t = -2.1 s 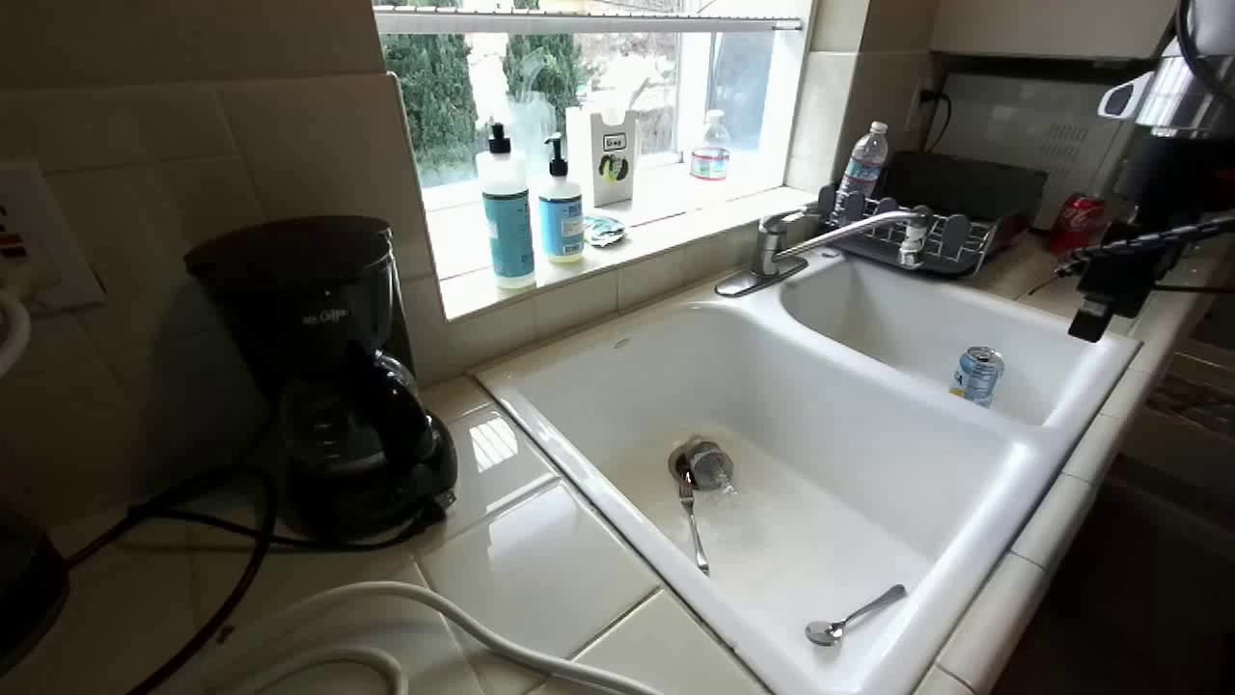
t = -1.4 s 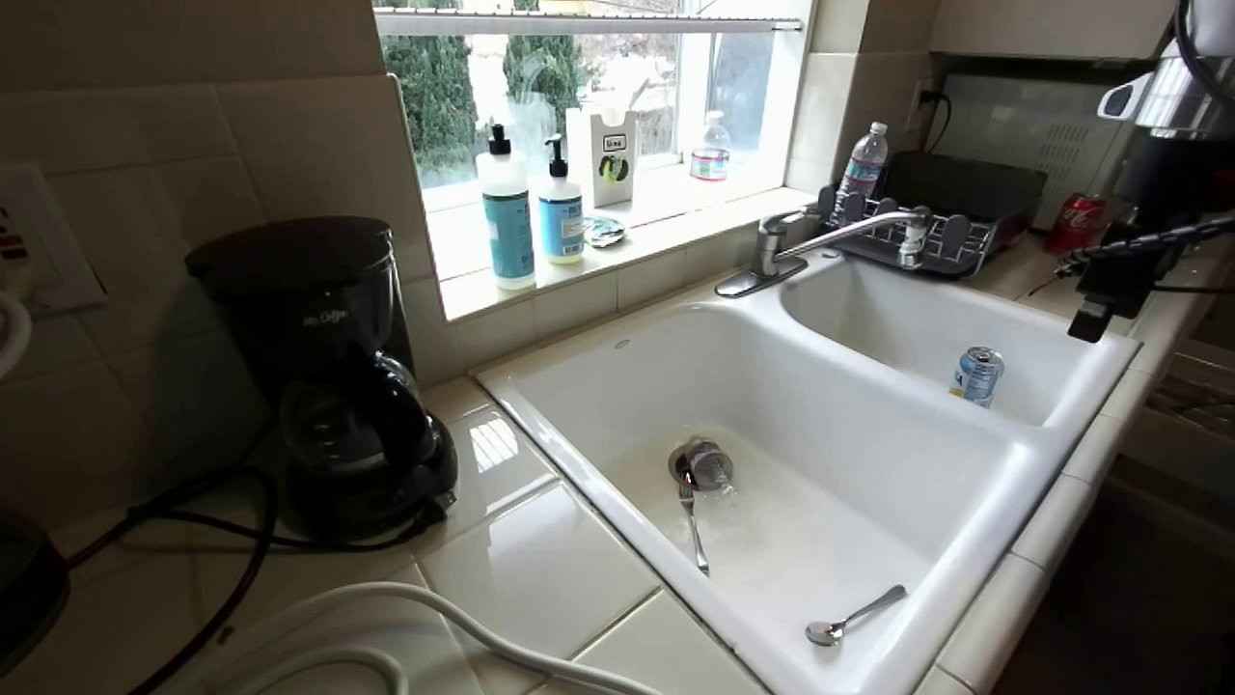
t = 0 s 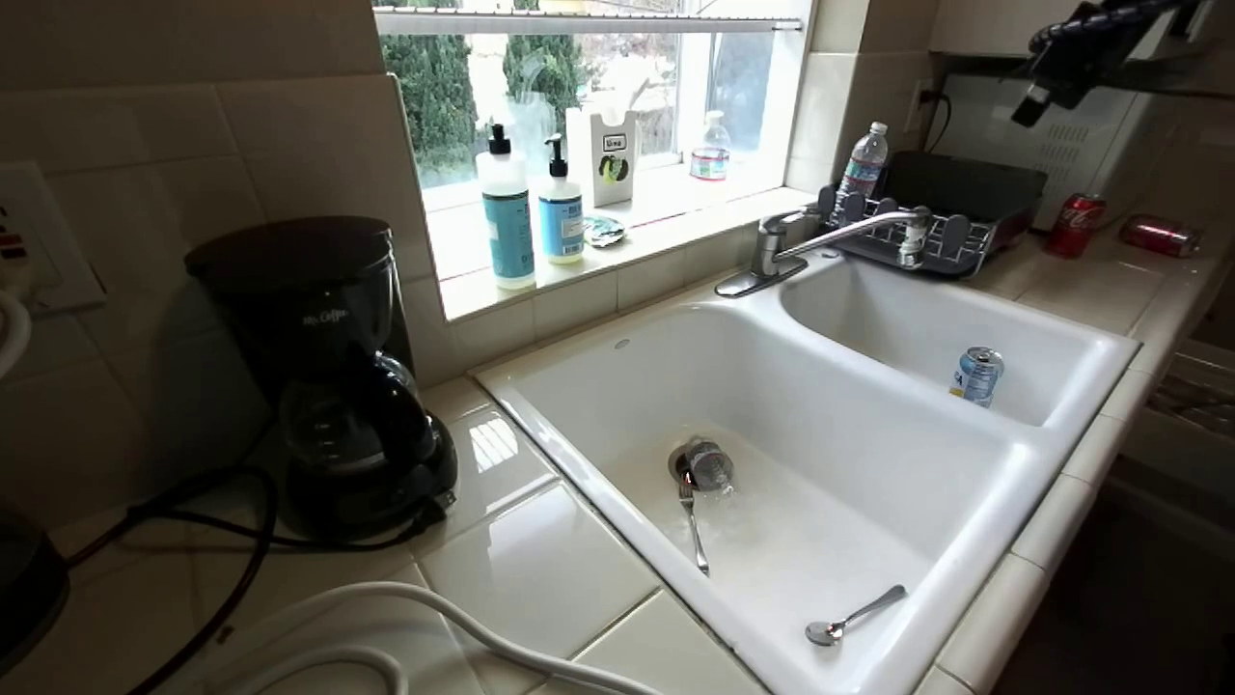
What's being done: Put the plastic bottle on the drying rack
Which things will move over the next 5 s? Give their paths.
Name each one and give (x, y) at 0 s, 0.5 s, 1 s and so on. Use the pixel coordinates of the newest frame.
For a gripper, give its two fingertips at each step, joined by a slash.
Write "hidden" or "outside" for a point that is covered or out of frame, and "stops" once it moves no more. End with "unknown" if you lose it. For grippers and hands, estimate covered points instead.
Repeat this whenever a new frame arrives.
black robot gripper: (1021, 124)/(1032, 114) (921, 108)/(934, 102) (924, 102)/(938, 97) (901, 78)/(915, 73) (834, 86)/(844, 79) (769, 101)/(775, 91) (753, 99)/(757, 88) (739, 100)/(741, 88) (729, 115)/(730, 102) (720, 125)/(722, 112) (713, 128)/(716, 116)

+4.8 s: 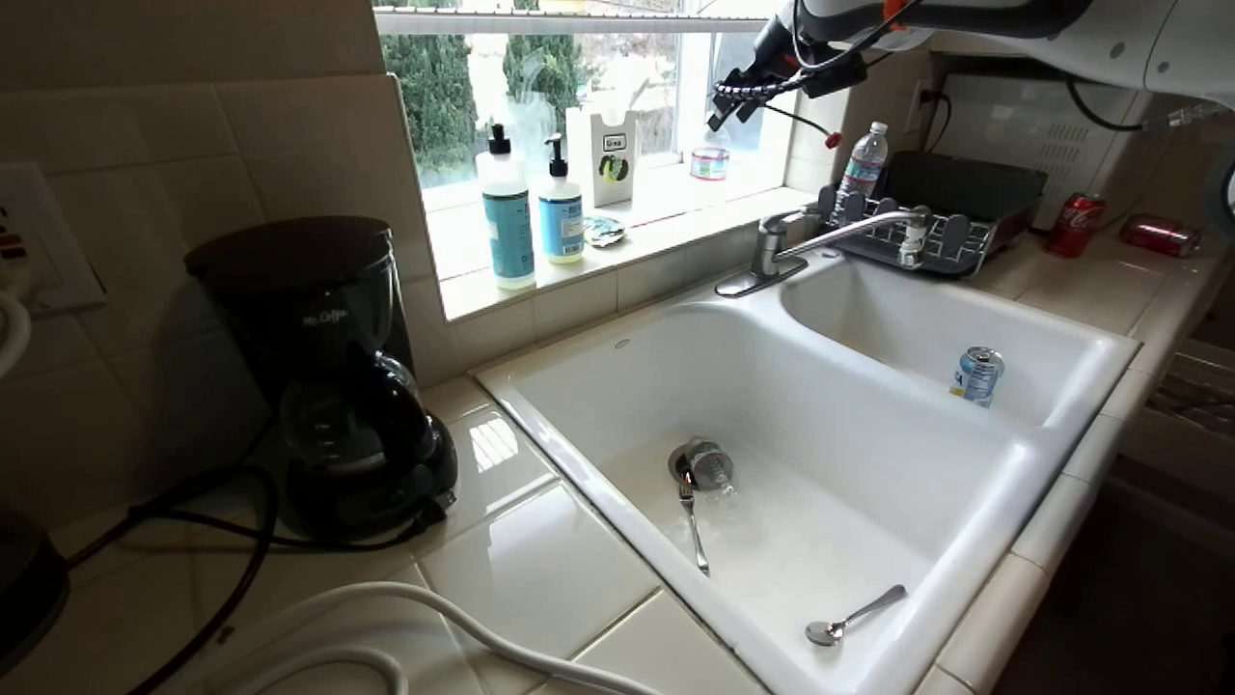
clear plastic water bottle: (710, 160) (710, 160) (710, 160) (714, 148) (799, 129) (890, 111) (973, 100) (988, 140) (961, 156) stops
black robot gripper: (714, 129)/(718, 116) (710, 126)/(714, 116) (710, 126)/(714, 120) (716, 111)/(719, 105) (804, 82)/(814, 78) (898, 53)/(916, 51) (984, 33)/(1008, 33) (1003, 74)/(1026, 76) (980, 97)/(1001, 100) (979, 96)/(1000, 100) (968, 97)/(989, 98)

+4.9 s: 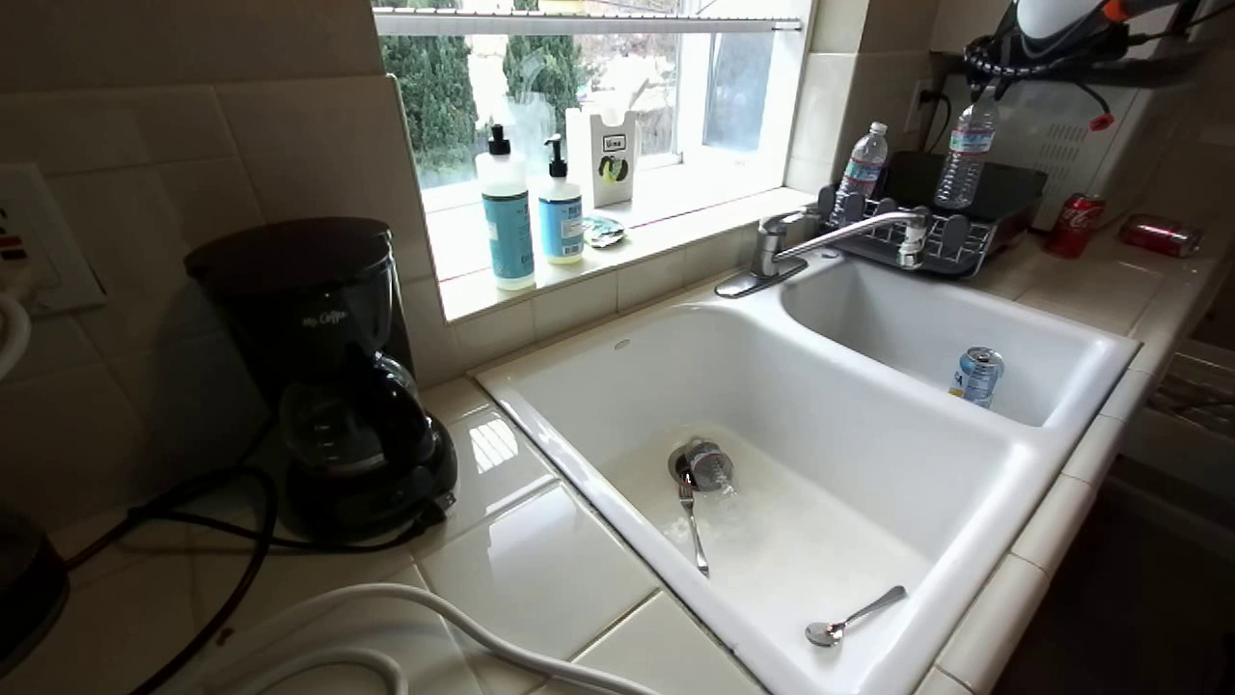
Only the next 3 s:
clear plastic water bottle: (967, 154) (925, 167) (910, 176) (904, 180) (923, 193) (941, 205) (955, 214)
black robot gripper: (975, 95)/(996, 97) (931, 109)/(950, 111) (916, 122)/(939, 126) (909, 124)/(933, 128) (915, 105)/(942, 107) (920, 86)/(951, 87) (924, 71)/(957, 71)

